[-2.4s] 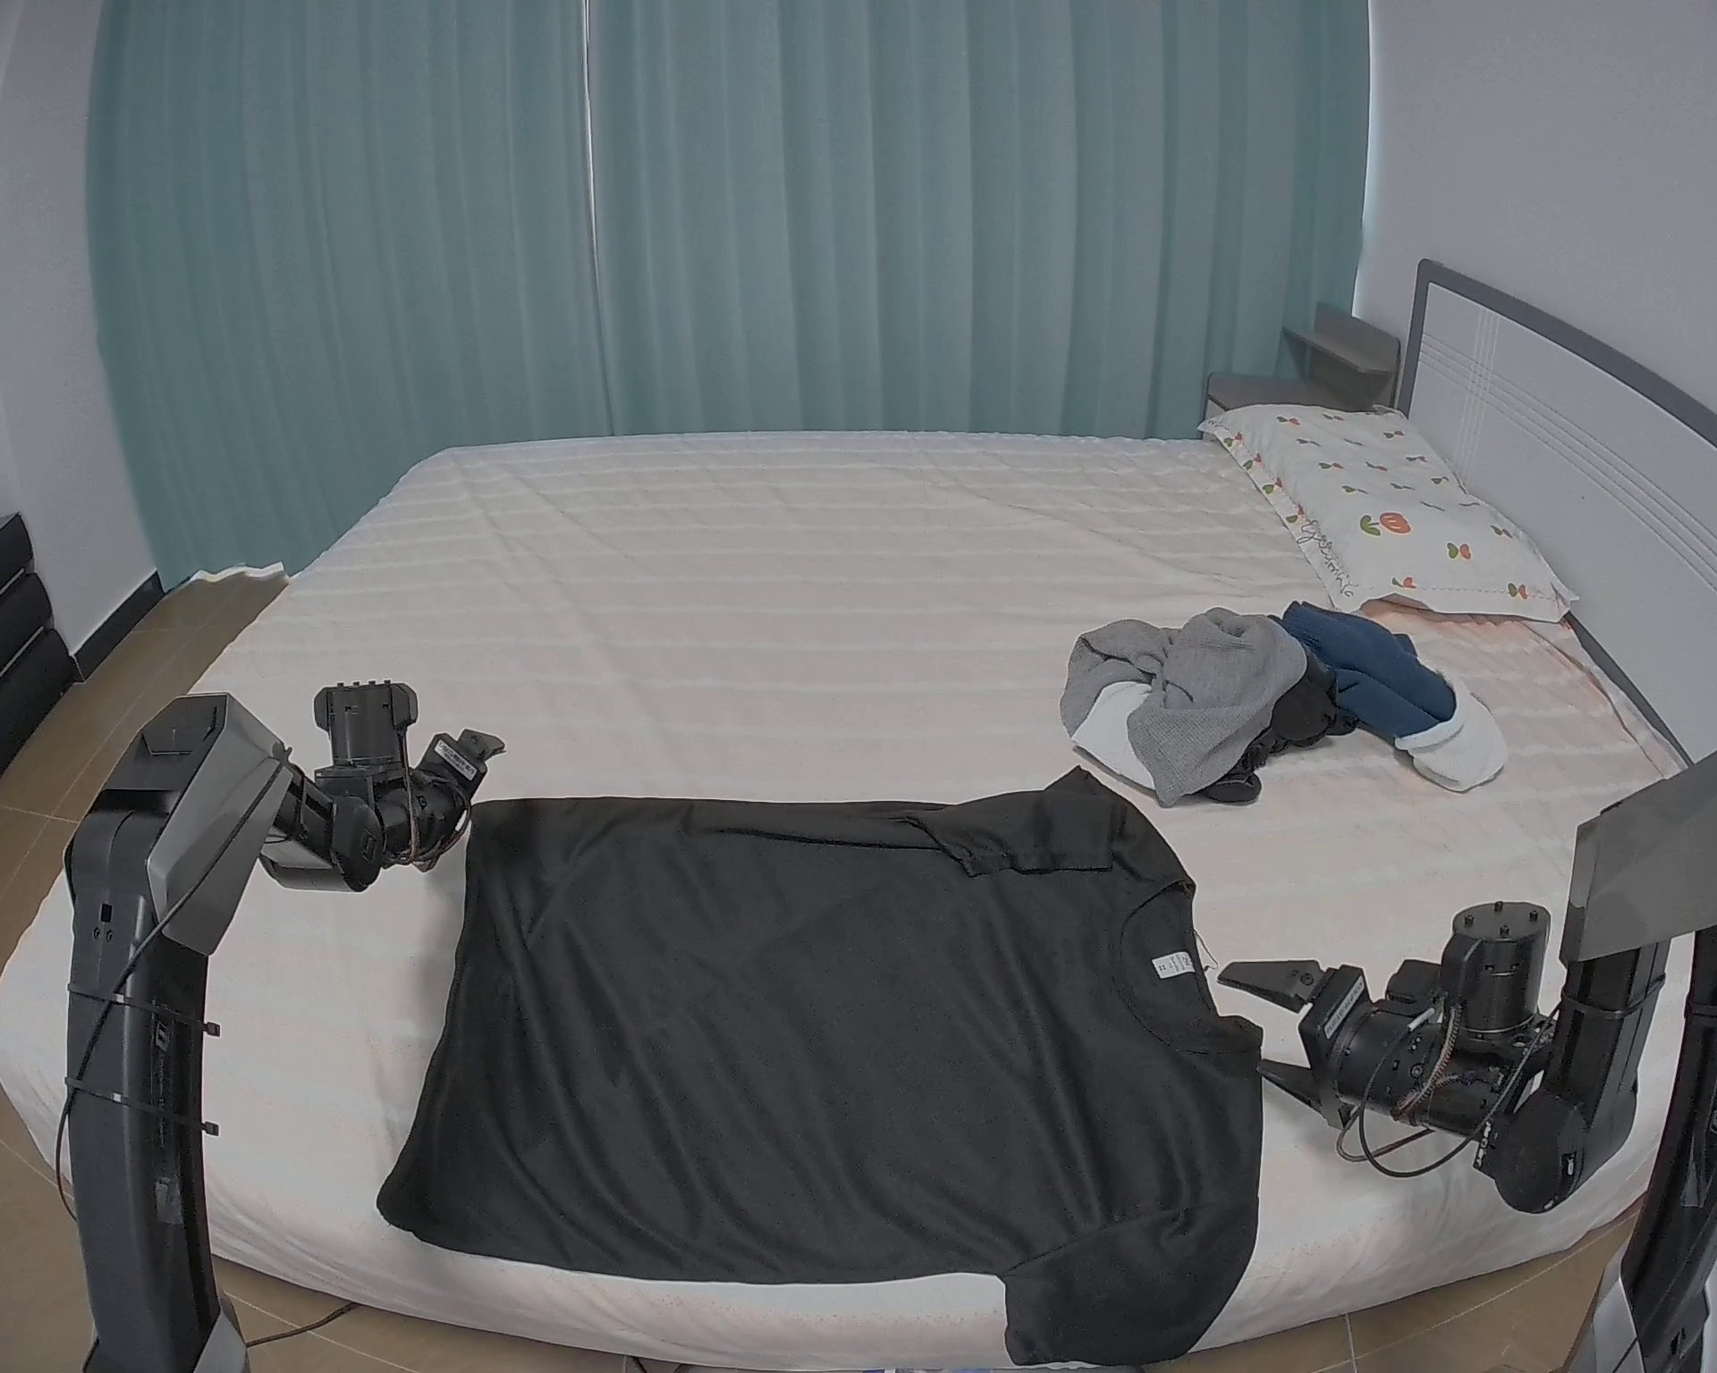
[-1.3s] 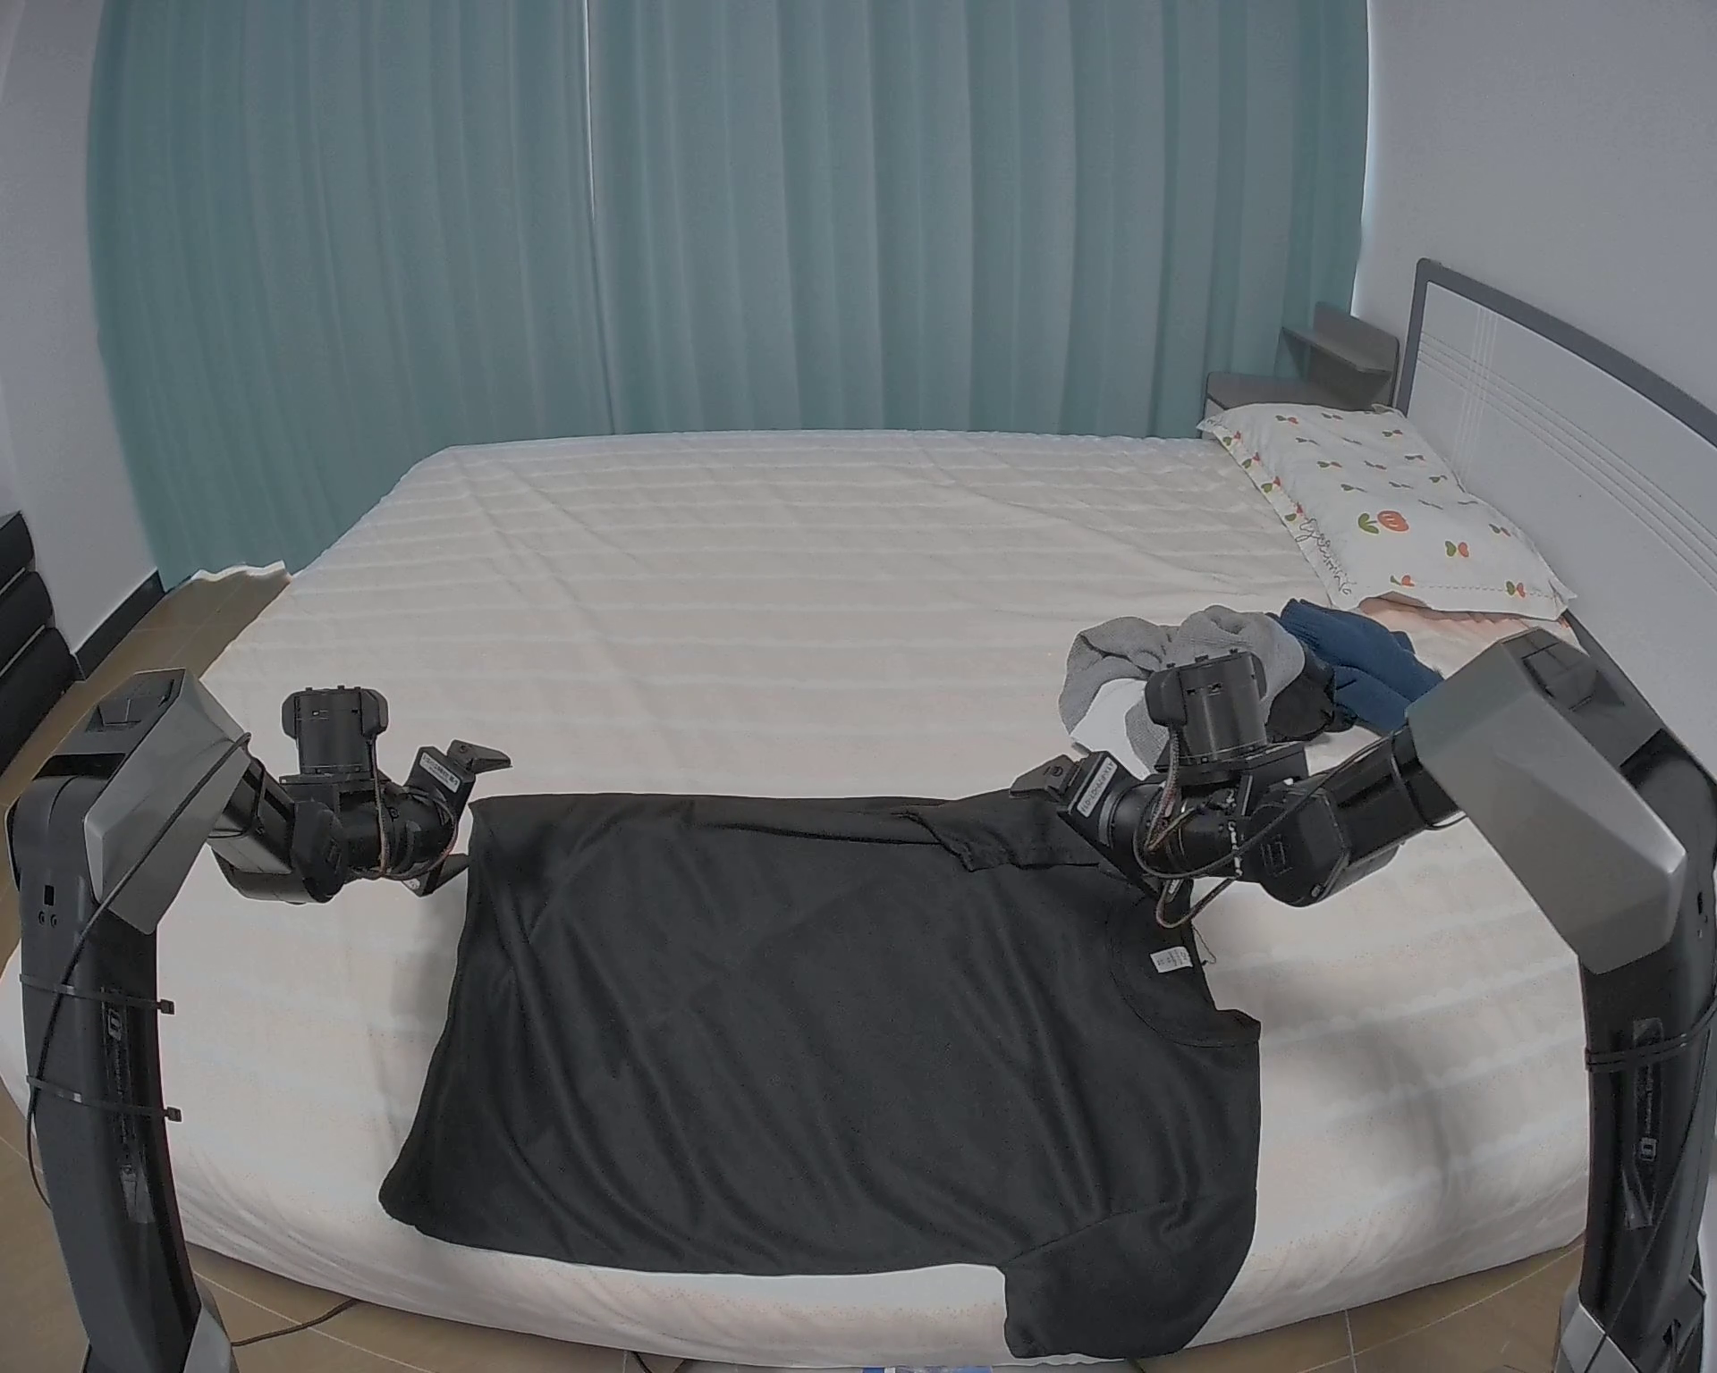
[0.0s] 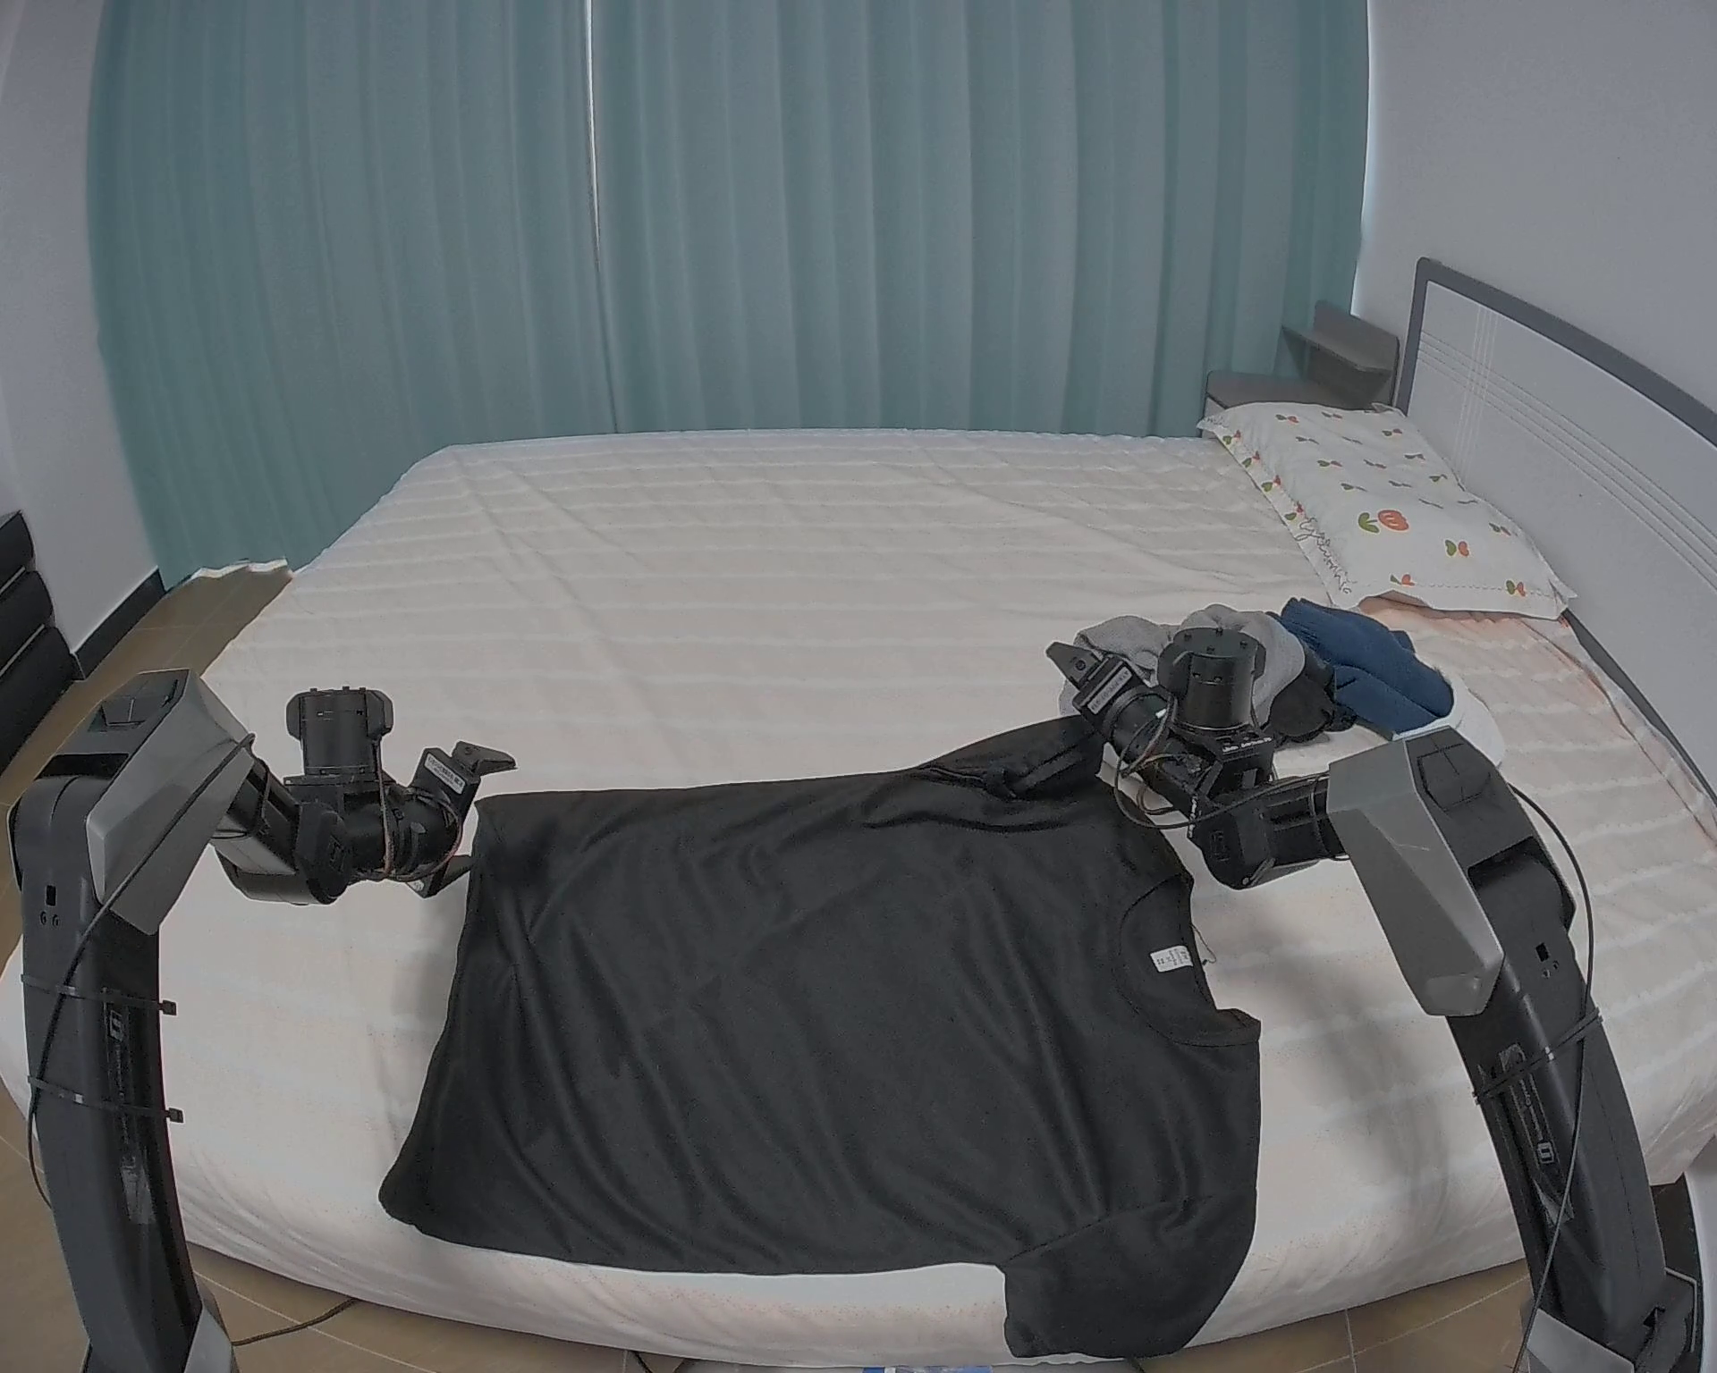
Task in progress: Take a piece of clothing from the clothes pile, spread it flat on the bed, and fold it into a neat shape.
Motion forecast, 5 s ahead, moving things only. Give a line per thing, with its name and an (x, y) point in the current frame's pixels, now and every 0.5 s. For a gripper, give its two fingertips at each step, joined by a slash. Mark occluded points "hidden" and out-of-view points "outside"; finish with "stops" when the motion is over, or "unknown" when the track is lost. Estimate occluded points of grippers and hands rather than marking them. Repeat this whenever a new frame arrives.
black T-shirt: (840, 1035) (839, 1036) (838, 1037) (838, 1037) (839, 1036) (840, 1034) (840, 1024) (842, 1003) stops
robot's left gripper: (471, 859)/(510, 767) (470, 857)/(509, 764) (461, 819)/(499, 728) (458, 821)/(497, 734) (466, 829)/(514, 748) (502, 808)/(526, 774) (488, 762)/(491, 758) (485, 768)/(487, 764) (470, 808)/(516, 742) (449, 830)/(501, 751) (451, 919)/(504, 834)
robot's right gripper: (1064, 641)/(1124, 709) (1074, 703)/(1141, 765) (1095, 764)/(1169, 820) (1100, 769)/(1174, 823) (1132, 792)/(1135, 796) (1149, 771)/(1153, 773) (1154, 753)/(1158, 756) (1165, 710)/(1168, 713) (1134, 737)/(1174, 767) (1150, 783)/(1223, 838) (1200, 897)/(1269, 964)

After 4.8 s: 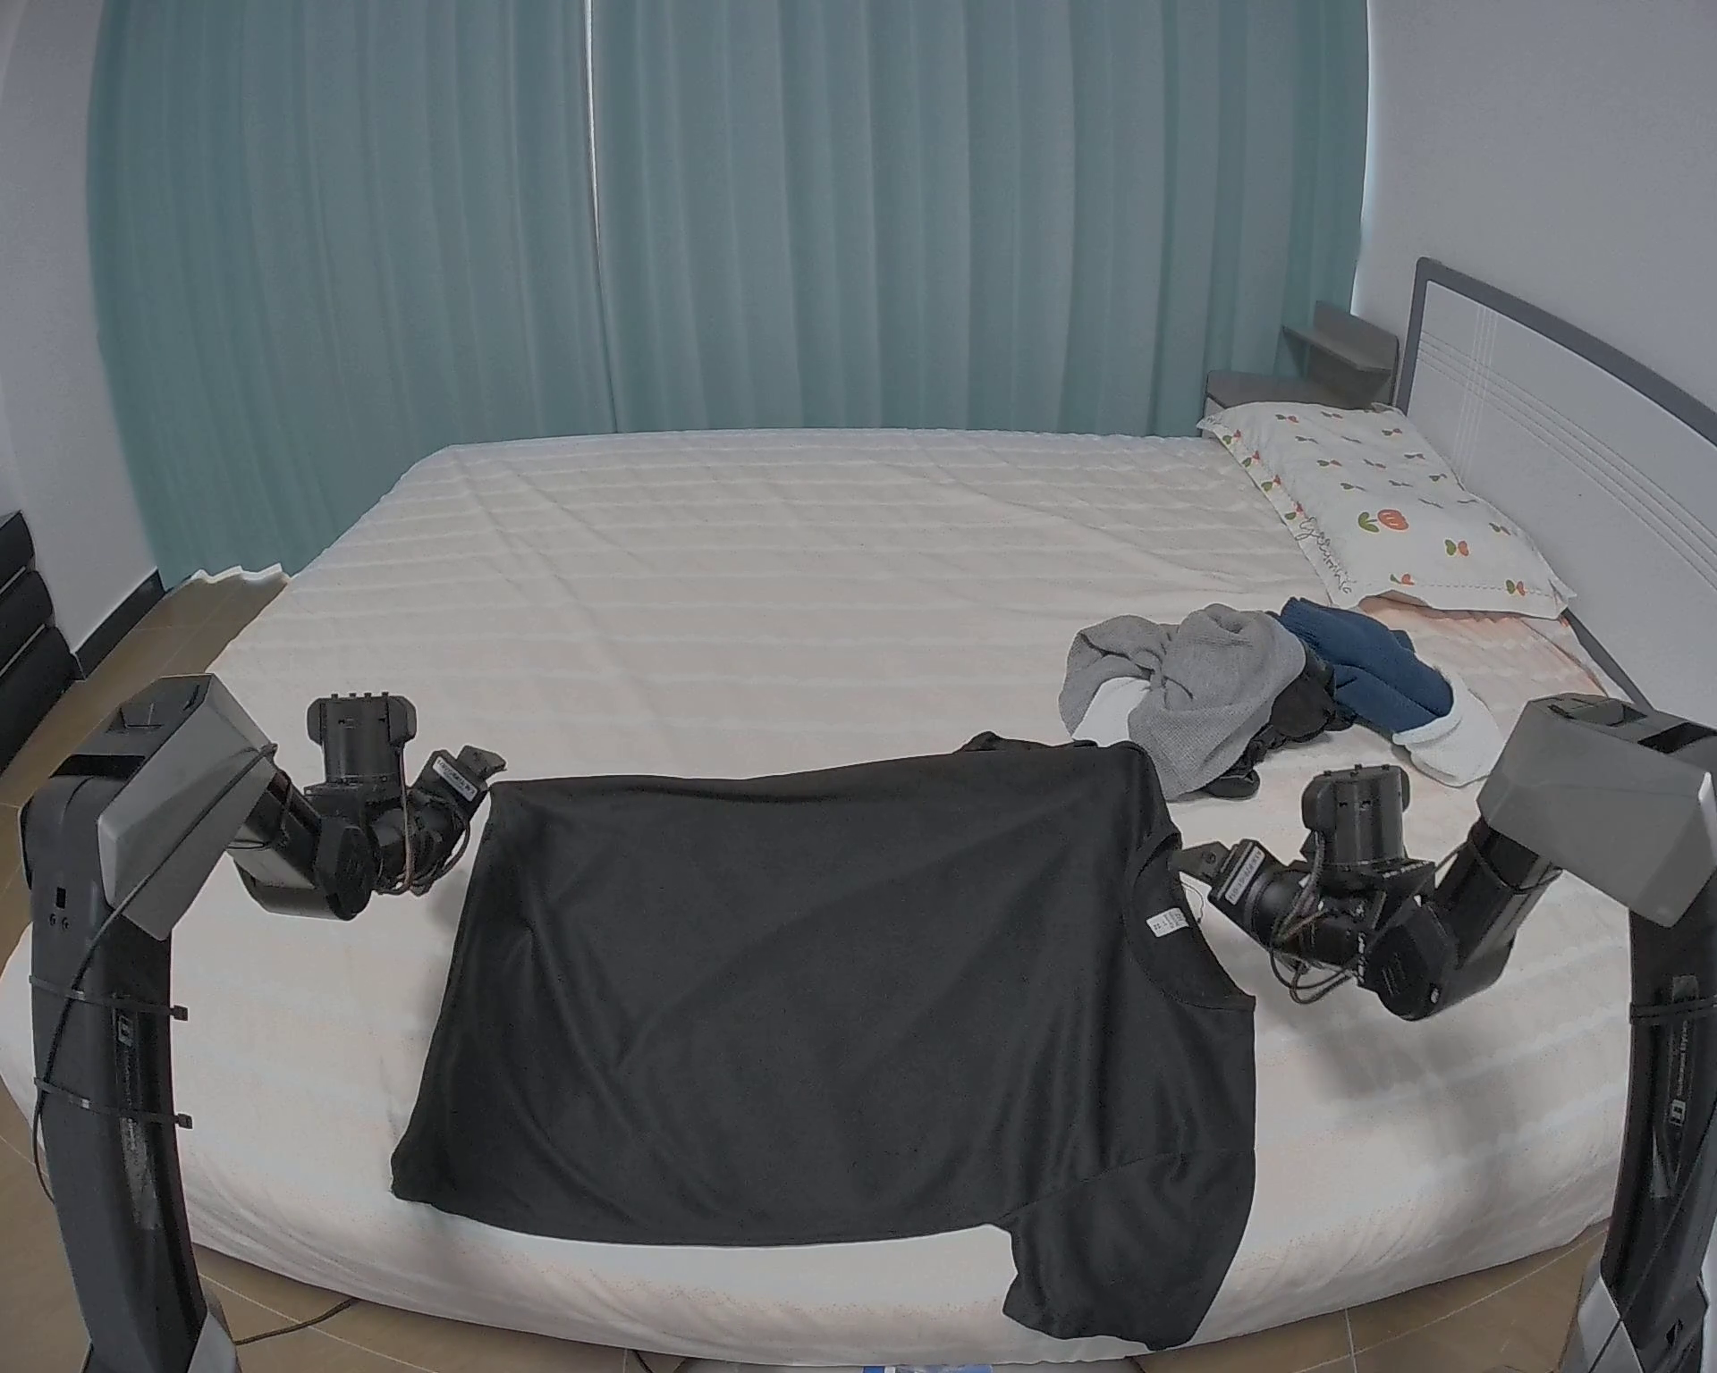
black T-shirt: (842, 1014) (845, 981) (842, 957) (872, 960) (874, 966) (875, 968) (874, 968) (872, 966) (871, 971) (870, 976) (866, 990)
robot's left gripper: (447, 851)/(499, 768) (452, 980)/(504, 892) (447, 978)/(500, 888) (424, 999)/(493, 924) (439, 1114)/(527, 1065) (433, 1142)/(524, 1095) (466, 1134)/(471, 1131) (443, 1129)/(449, 1127) (443, 1129)/(449, 1126) (425, 1137)/(431, 1135) (419, 1174)/(426, 1173)
robot's right gripper: (1181, 850)/(1253, 913) (1210, 945)/(1266, 1027) (1209, 979)/(1262, 1056) (1216, 997)/(1272, 1071) (1226, 1021)/(1290, 1086) (1226, 1038)/(1292, 1100) (1228, 1080)/(1304, 1123) (1210, 1122)/(1292, 1154) (1225, 1142)/(1266, 1156) (1263, 1173)/(1268, 1174) (1283, 1210)/(1288, 1210)

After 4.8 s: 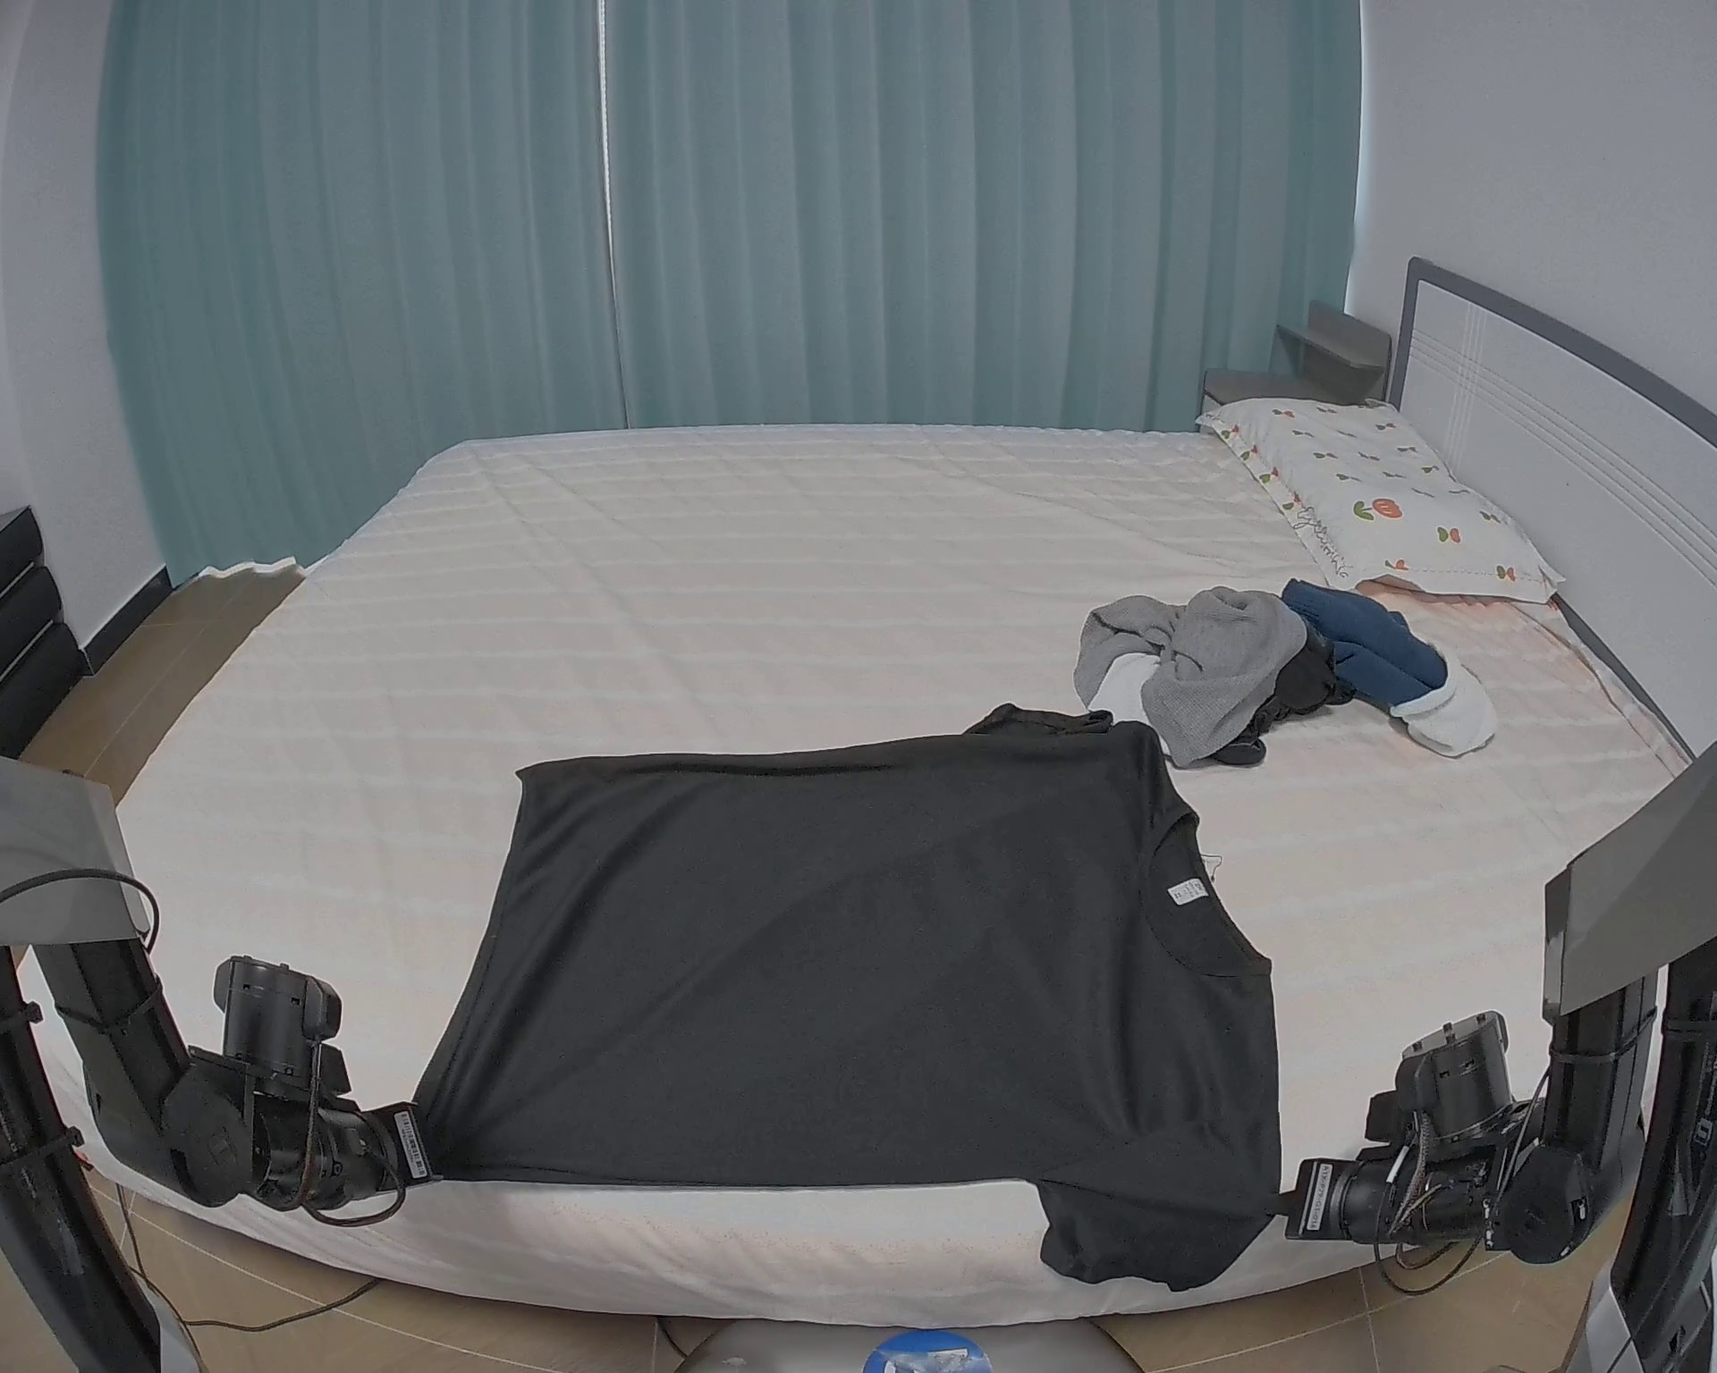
black T-shirt: (869, 979) (862, 1006) (856, 1032) (856, 1025) (858, 1005) (863, 981) (868, 985) (869, 1008) (848, 1014) stops
robot's left gripper: (419, 1161)/(425, 1159) (404, 1206)/(411, 1206) (388, 1231)/(395, 1232) (373, 1170)/(379, 1170) (373, 1146)/(379, 1146) (372, 1063)/(378, 1060) (362, 1069)/(369, 1067) (353, 1111)/(359, 1111) (358, 1165)/(365, 1167) (360, 1157)/(367, 1157) (360, 1151)/(367, 1152)
robot's right gripper: (1275, 1194)/(1280, 1194) (1287, 1231)/(1292, 1230) (1284, 1239)/(1290, 1239) (1293, 1200)/(1299, 1200) (1283, 1132)/(1288, 1132) (1316, 1093)/(1321, 1093) (1352, 1142)/(1357, 1142) (1361, 1195)/(1366, 1193) (1366, 1230)/(1371, 1228) (1339, 1192)/(1345, 1190) (1220, 1127)/(1315, 1135)

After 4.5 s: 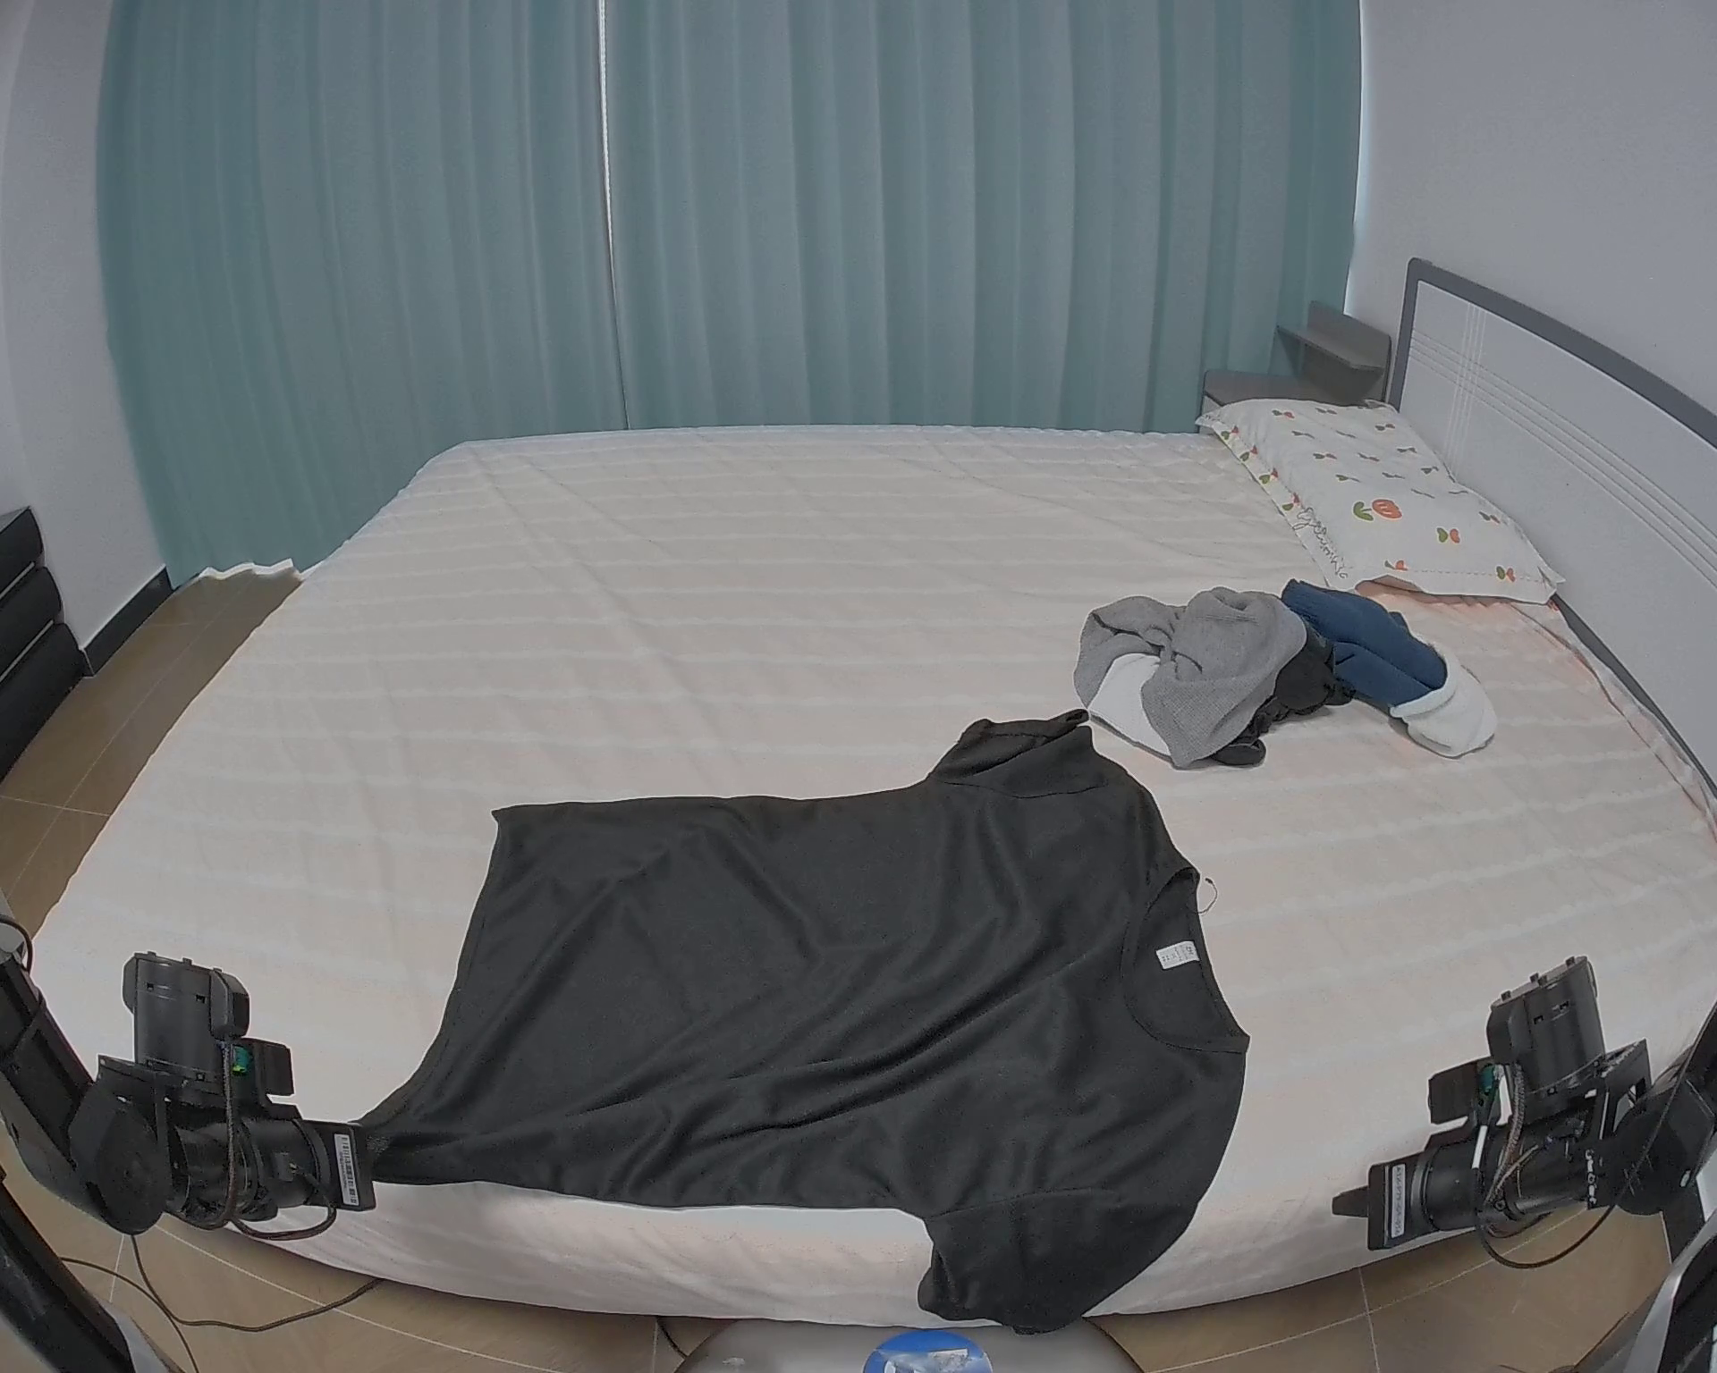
robot's right gripper: (1339, 1192)/(1345, 1190) (1220, 1127)/(1315, 1135) (1206, 1085)/(1248, 1099) (1237, 1006)/(1242, 1008) (1232, 941)/(1236, 943) (1206, 921)/(1284, 965) (1210, 1043)/(1285, 1076) (1139, 1160)/(1222, 1172) (1125, 1139)/(1209, 1155) (1197, 1153)/(1202, 1154) (1242, 1177)/(1247, 1178)

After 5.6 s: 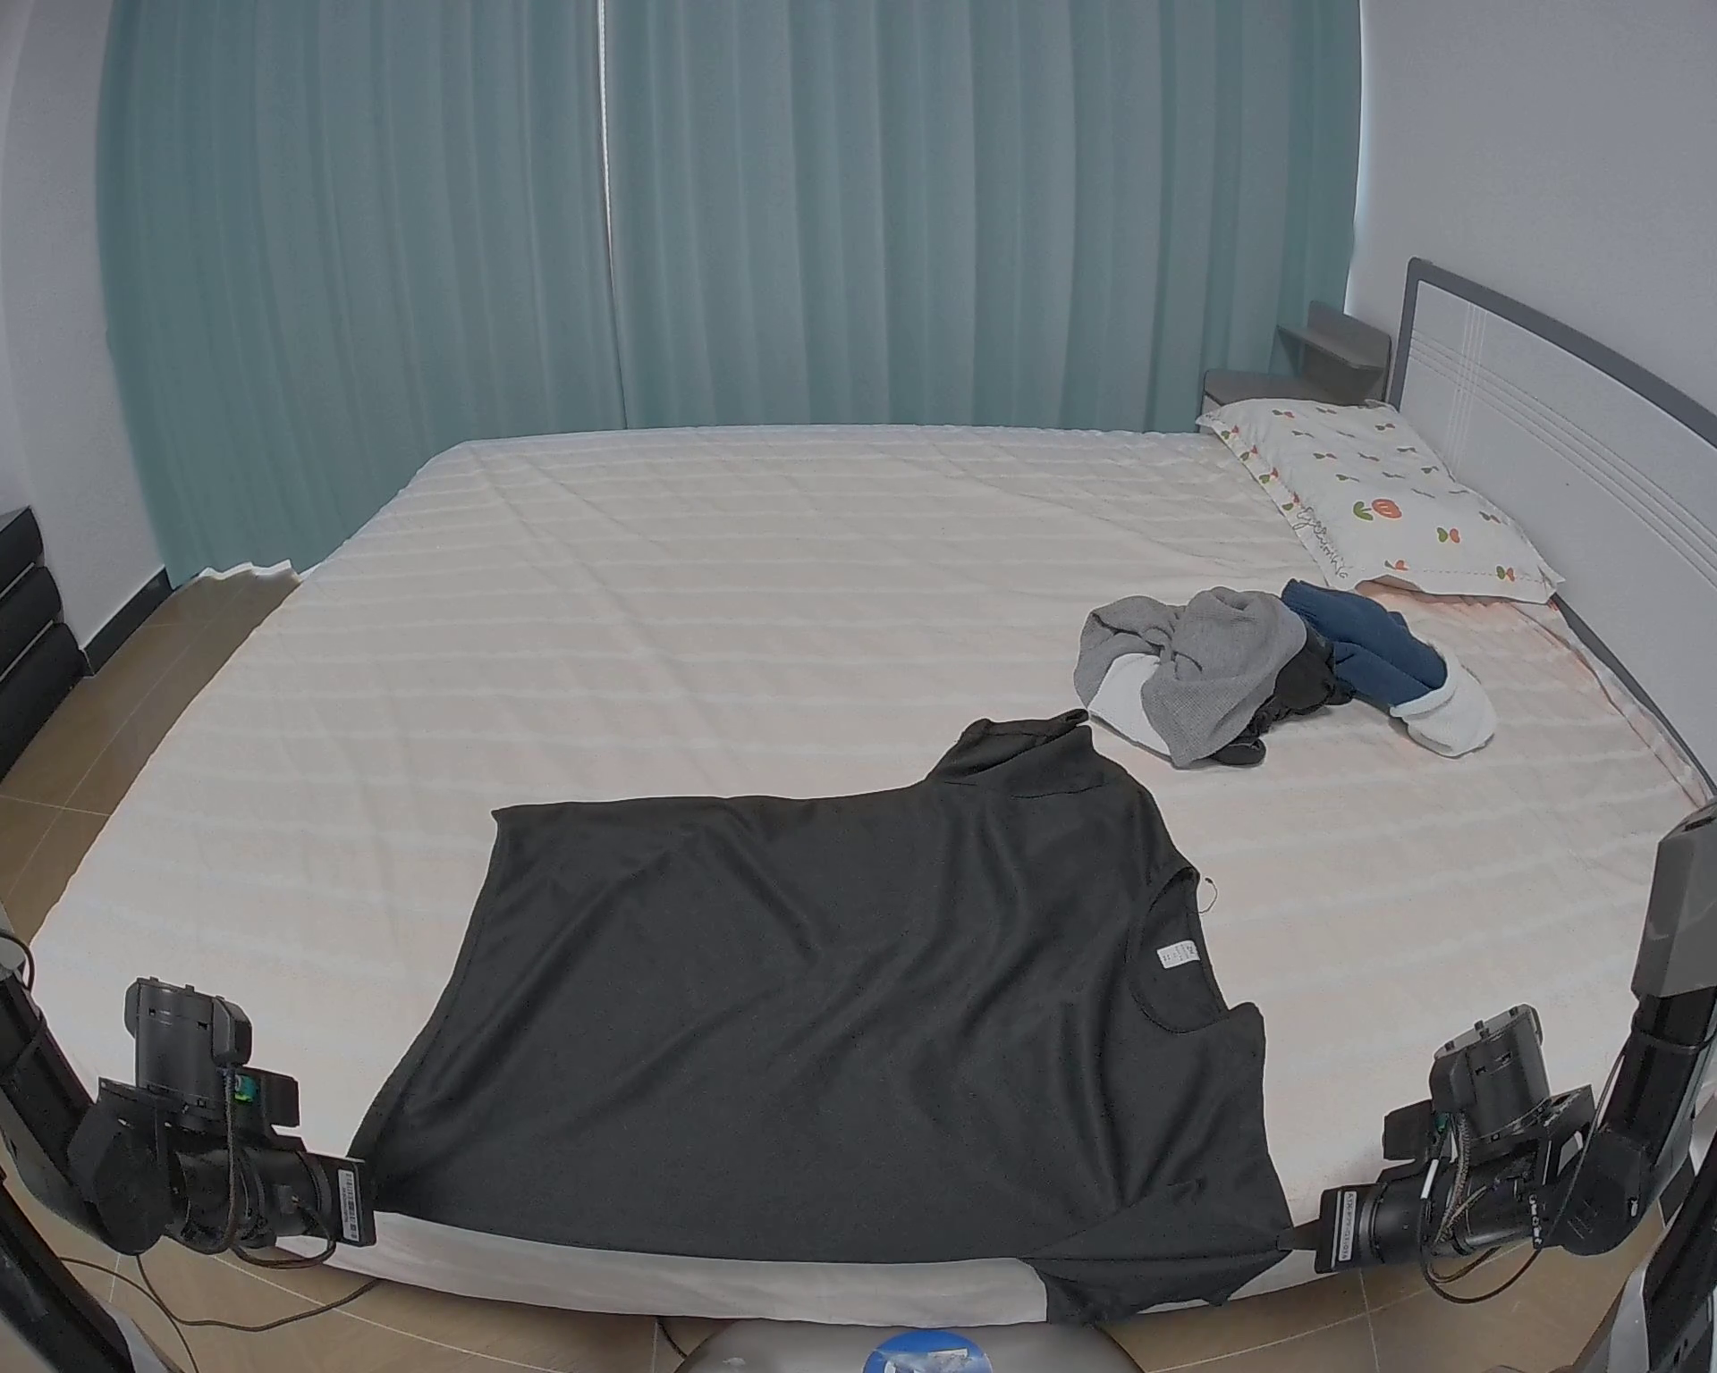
black T-shirt: (845, 1032) (848, 1046) (848, 1075) (843, 1091) (846, 1053) (848, 1028) stops
robot's left gripper: (361, 1186)/(368, 1188) (358, 1212)/(365, 1214) (345, 1231)/(352, 1234) (331, 1262)/(339, 1265) (348, 1141)/(355, 1141) (381, 1076)/(387, 1075) (381, 1040)/(387, 1038) (368, 1056)/(375, 1054) (394, 1045)/(400, 1042) (433, 1035)/(438, 1031) (408, 1070)/(498, 1016)
robot's right gripper: (1285, 1226)/(1290, 1226) (1303, 1241)/(1308, 1240) (1325, 1268)/(1330, 1267) (1333, 1264)/(1339, 1262) (1318, 1155)/(1323, 1155) (1301, 1055)/(1306, 1056) (1285, 1034)/(1290, 1036) (1308, 1038)/(1313, 1039) (1274, 1001)/(1278, 1003) (1240, 990)/(1245, 993) (1195, 956)/(1262, 1022)

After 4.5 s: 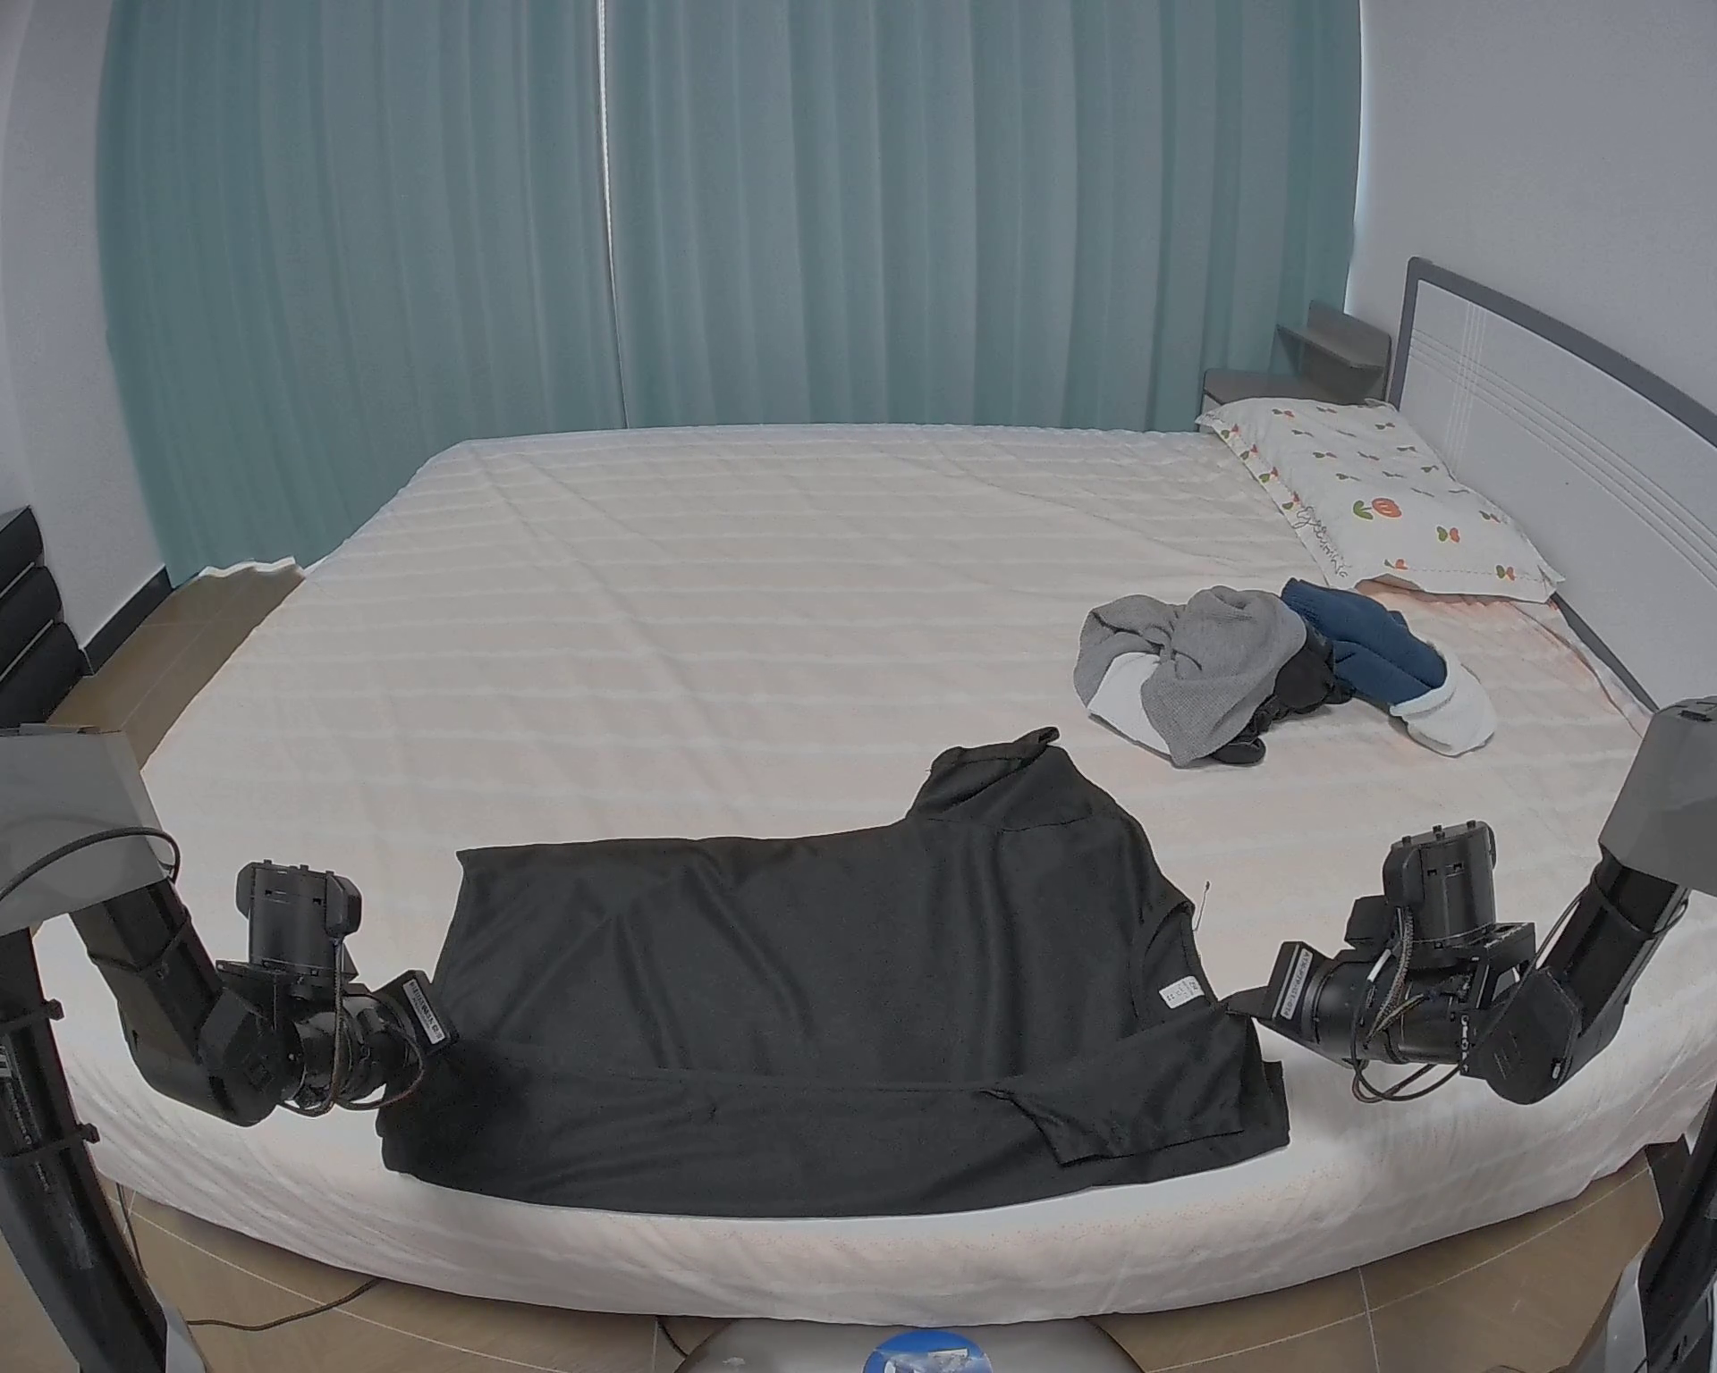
black T-shirt: (845, 1022) (850, 1021) (855, 1020) (873, 1023) (891, 1049) (893, 1062) stops
robot's left gripper: (433, 1035)/(438, 1031) (408, 1070)/(498, 1016) (388, 1051)/(473, 991) (384, 1050)/(467, 989) (396, 1047)/(477, 981) (404, 971)/(484, 902) (462, 881)/(538, 828) (478, 878)/(550, 834) (487, 897)/(557, 852) (515, 882)/(520, 879) (509, 862)/(513, 858)
robot's right gripper: (1240, 990)/(1245, 993) (1195, 956)/(1262, 1022) (1227, 949)/(1265, 1036) (1227, 960)/(1265, 1047) (1226, 959)/(1265, 1046) (1218, 978)/(1259, 1061) (1213, 982)/(1254, 1064) (1210, 987)/(1252, 1068) (1210, 992)/(1252, 1073) (1210, 991)/(1252, 1072) (1214, 920)/(1256, 1005)

